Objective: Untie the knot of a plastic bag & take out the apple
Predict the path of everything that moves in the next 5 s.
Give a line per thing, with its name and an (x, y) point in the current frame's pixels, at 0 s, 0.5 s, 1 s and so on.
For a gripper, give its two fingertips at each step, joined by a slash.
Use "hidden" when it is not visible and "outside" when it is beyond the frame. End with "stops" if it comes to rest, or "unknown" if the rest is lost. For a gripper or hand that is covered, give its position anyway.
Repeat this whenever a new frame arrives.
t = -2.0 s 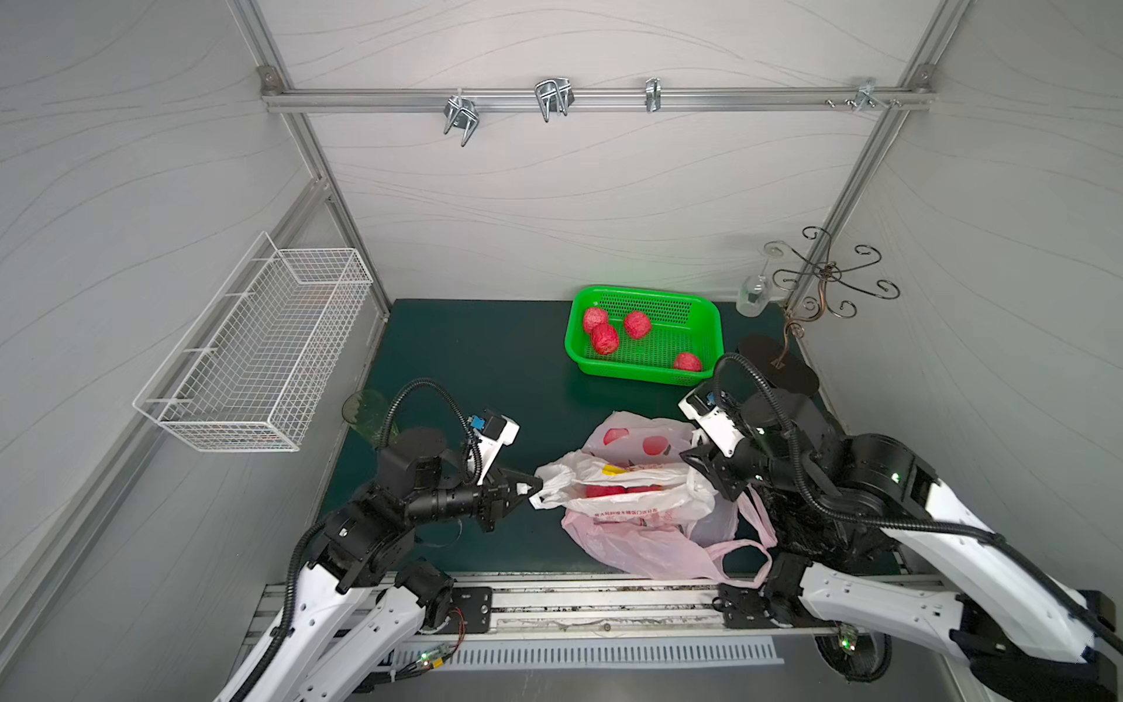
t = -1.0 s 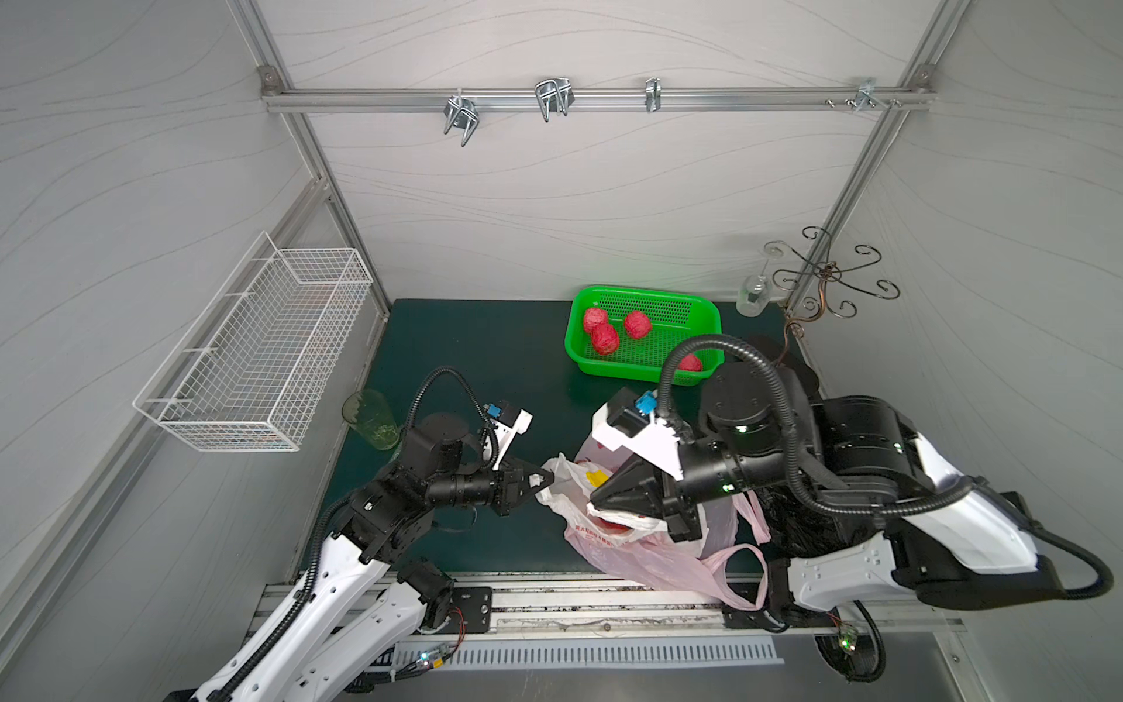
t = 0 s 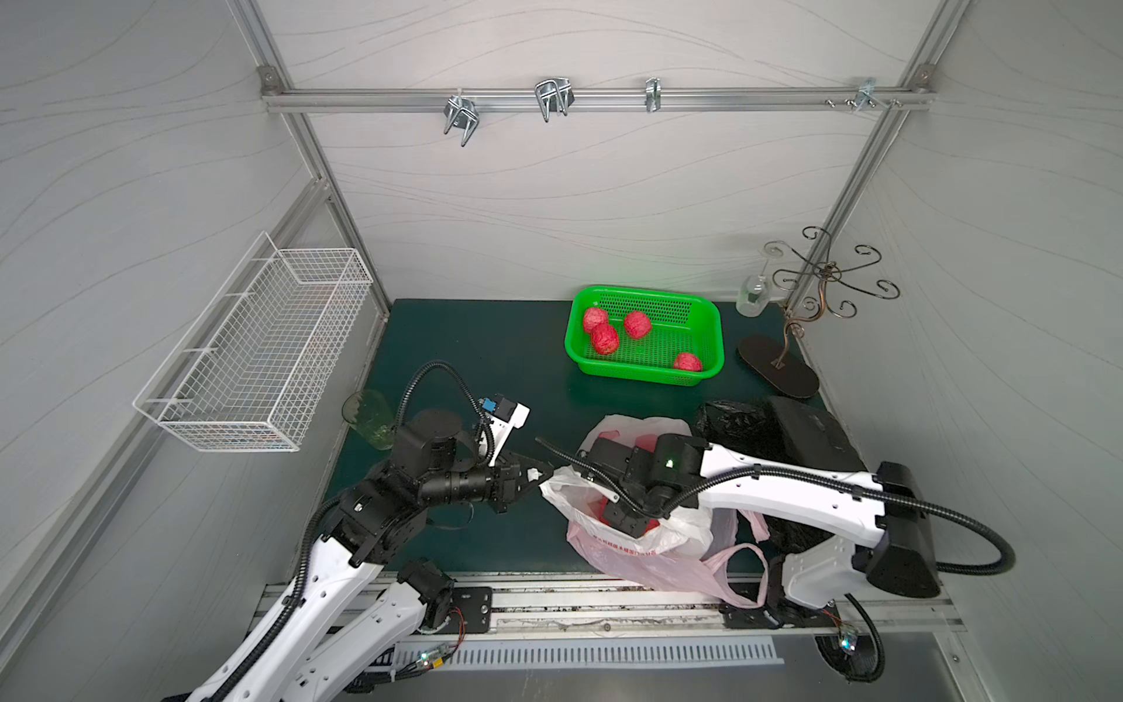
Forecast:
white plastic bag with yellow print: (628, 509) (641, 427) (607, 463) (618, 467) (646, 493) (632, 504) (632, 460) (629, 473) (648, 485) stops
pink printed plastic bag: (660, 512) (666, 495) (660, 446) (672, 451) (690, 472) (663, 518) (665, 515) (671, 520) (679, 532) stops
red apple: (642, 519) (651, 435) hidden hidden hidden (646, 532) (641, 476) (650, 490) (656, 494) (662, 498) (667, 492)
red apple: (605, 511) (623, 435) hidden hidden hidden (626, 525) (619, 474) (622, 487) (630, 502) stops
robot's left gripper: (553, 470)/(553, 470) (572, 414)/(572, 414) (571, 492)/(571, 492) (568, 496)/(568, 496) (581, 499)/(581, 499) (595, 488)/(595, 488) (560, 416)/(578, 430) (582, 441)/(592, 495) (627, 456)/(621, 515) (637, 440)/(649, 493) (636, 407)/(658, 451)
robot's right gripper: (619, 514)/(625, 505) (626, 421)/(666, 397) (629, 490)/(663, 461) (620, 466)/(659, 444) (626, 505)/(649, 475) (631, 567)/(625, 511) (597, 446)/(625, 420) (618, 488)/(632, 460) (627, 481)/(636, 454) (629, 456)/(644, 441) (636, 429)/(654, 430)

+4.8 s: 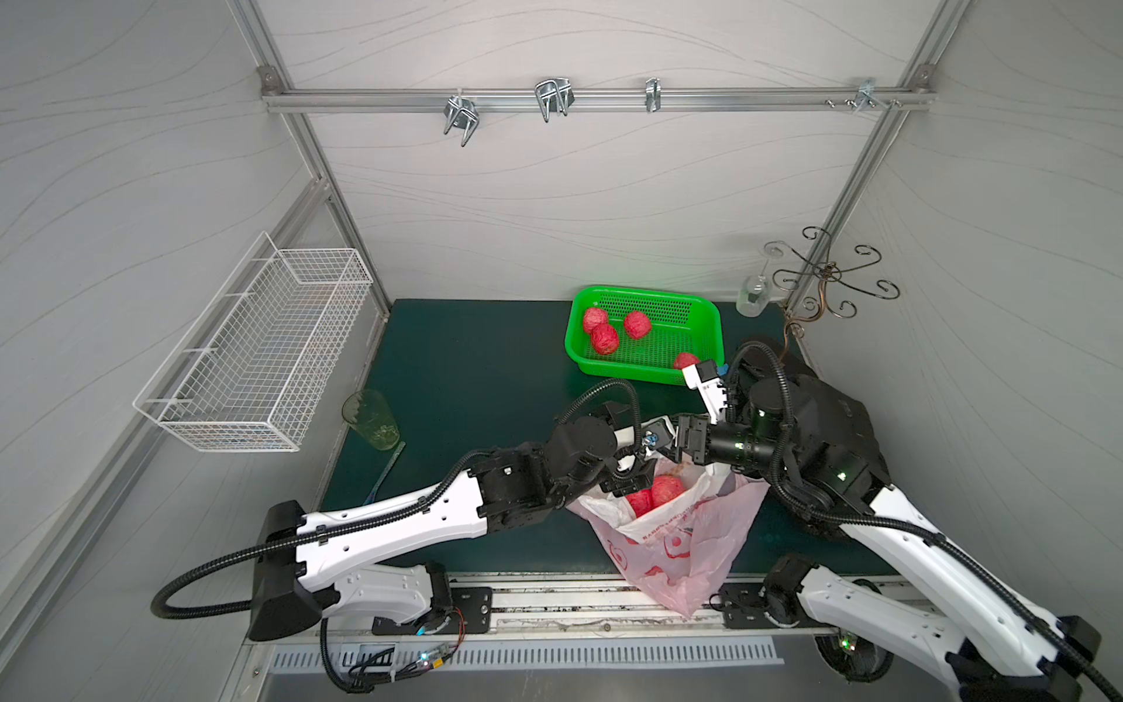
white plastic bag with yellow print: (653, 490) (653, 488) (648, 472) (634, 466) (630, 468) (629, 472) (626, 472) (621, 468) (618, 469) (610, 469) (603, 466)
pink printed plastic bag: (679, 534) (679, 534) (679, 528) (678, 524) (665, 508) (650, 489) (642, 476) (642, 471) (638, 466) (623, 466) (611, 469)
red apple: (667, 491) (667, 493) (666, 474) (658, 474) (647, 477) (636, 482) (626, 478) (616, 464) hidden hidden hidden
red apple: (639, 500) (637, 500) (635, 484) (629, 474) (619, 473) (607, 473) (600, 474) hidden hidden hidden hidden
robot's left gripper: (631, 407)/(653, 455) (638, 420)/(655, 446) (622, 430)/(622, 430) (621, 404)/(621, 404) (598, 415)/(598, 415) (589, 419)/(589, 419) (593, 420)/(593, 420) (592, 461)/(592, 461) (601, 478)/(601, 478) stops
robot's right gripper: (635, 434)/(654, 432) (640, 427)/(650, 434) (651, 432)/(655, 431) (651, 465)/(659, 445) (625, 489)/(660, 462) (613, 508)/(645, 474) (609, 535)/(636, 493) (617, 474)/(647, 455) (592, 474)/(626, 451) (590, 446)/(627, 431) (588, 451)/(618, 441)

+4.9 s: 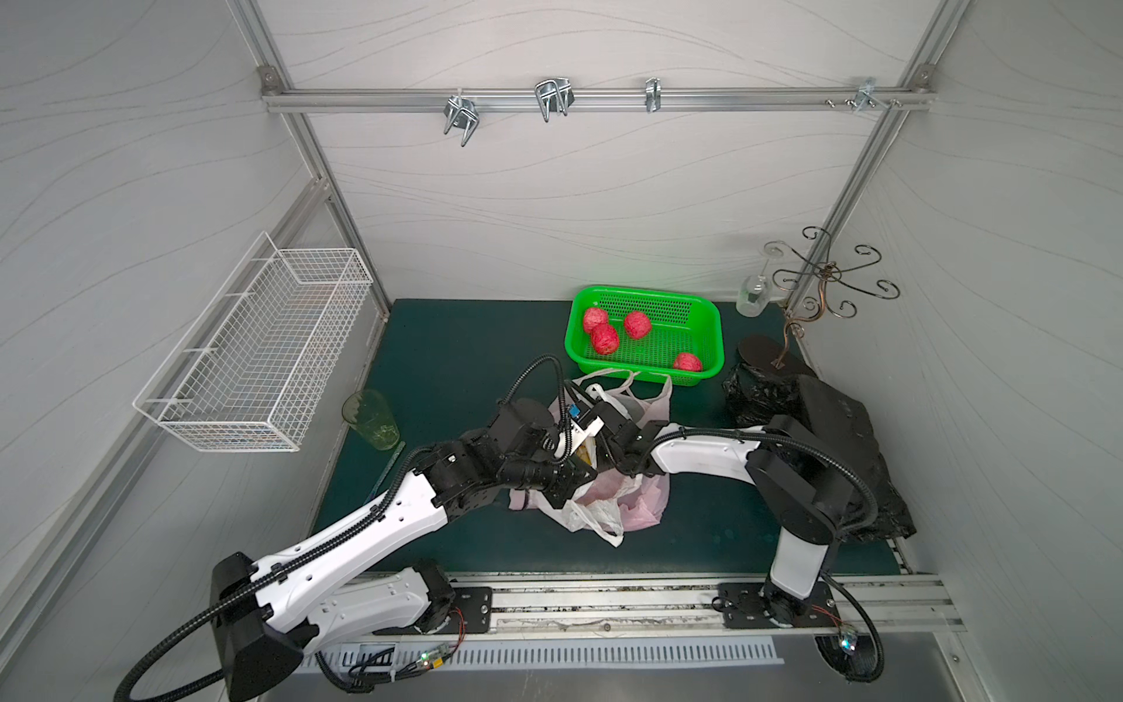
white plastic bag with yellow print: (602, 467) (608, 461) (624, 457) (623, 455) (639, 457) (647, 458) (641, 458) (631, 457) (634, 456) (632, 461) (615, 460)
red apple: hidden (607, 455) (630, 471) (641, 475) (642, 369) (641, 327) (650, 342) (660, 359) stops
red apple: hidden hidden hidden hidden (618, 479) (618, 481) (618, 478) (615, 477) (605, 463) stops
robot's left gripper: (598, 476)/(598, 476) (593, 481)/(593, 481) (595, 482)/(595, 482) (590, 479)/(590, 479) (582, 477)/(582, 477) (579, 477)/(579, 477) (580, 475)/(580, 475) (594, 447)/(594, 447) (596, 420)/(596, 420) (591, 455)/(591, 455) (587, 466)/(587, 466)
robot's right gripper: (585, 451)/(617, 440) (601, 453)/(617, 446) (620, 479)/(633, 466) (626, 510)/(616, 493) (630, 293)/(651, 293) (629, 314)/(661, 314) (633, 330)/(674, 318) (652, 462)/(655, 458) (614, 491)/(644, 466) (605, 496)/(640, 469) (585, 473)/(619, 450)

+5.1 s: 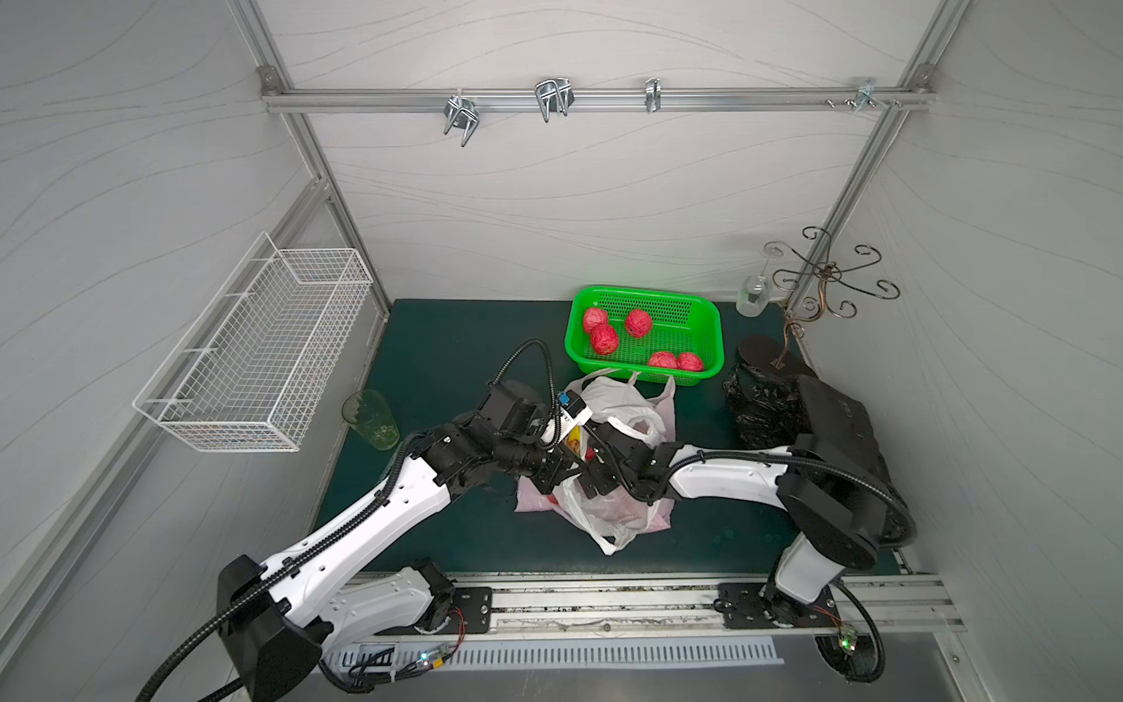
white plastic bag with yellow print: (612, 460) (612, 460) (627, 453) (629, 419) (617, 414) (620, 429) (614, 436) (603, 457) stops
pink printed plastic bag: (604, 472) (597, 474) (591, 477) (588, 479) (588, 479) (588, 479) (585, 479) (572, 479) stops
red apple: (595, 462) (599, 465) (629, 446) (637, 377) (637, 411) (684, 413) (656, 404) (640, 434) (640, 437) (651, 432) (660, 375)
robot's left gripper: (586, 467)/(586, 467) (585, 471)/(585, 471) (583, 466)/(583, 466) (582, 465)/(582, 465) (567, 448)/(567, 448) (551, 436)/(551, 436) (565, 449)/(565, 449) (547, 469)/(547, 469) (545, 470)/(545, 470) (541, 469)/(541, 469) (533, 468)/(533, 468)
robot's right gripper: (582, 471)/(616, 449) (578, 460)/(594, 449) (620, 488)/(630, 465) (625, 365)/(642, 357) (597, 415)/(600, 409) (672, 412)/(679, 405) (633, 385)/(643, 397) (622, 438)/(637, 447) (623, 435)/(641, 446) (636, 429)/(650, 436) (661, 399)/(675, 407)

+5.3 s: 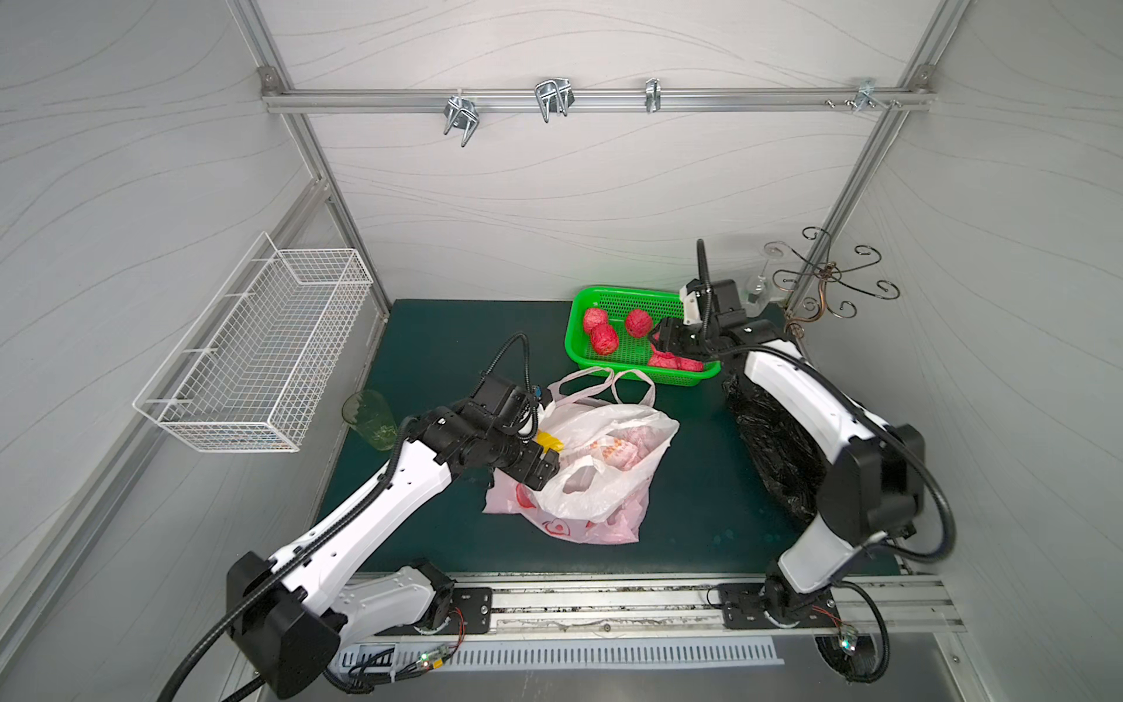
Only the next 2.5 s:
robot's left gripper: (522, 445)/(557, 470) (503, 406)/(541, 420) (438, 417)/(482, 411) (436, 427)/(480, 424) (445, 412)/(485, 413) (430, 399)/(470, 394)
robot's right gripper: (654, 335)/(676, 340) (653, 329)/(692, 330) (735, 376)/(785, 381) (737, 415)/(781, 422) (716, 393)/(755, 395) (707, 394)/(746, 392)

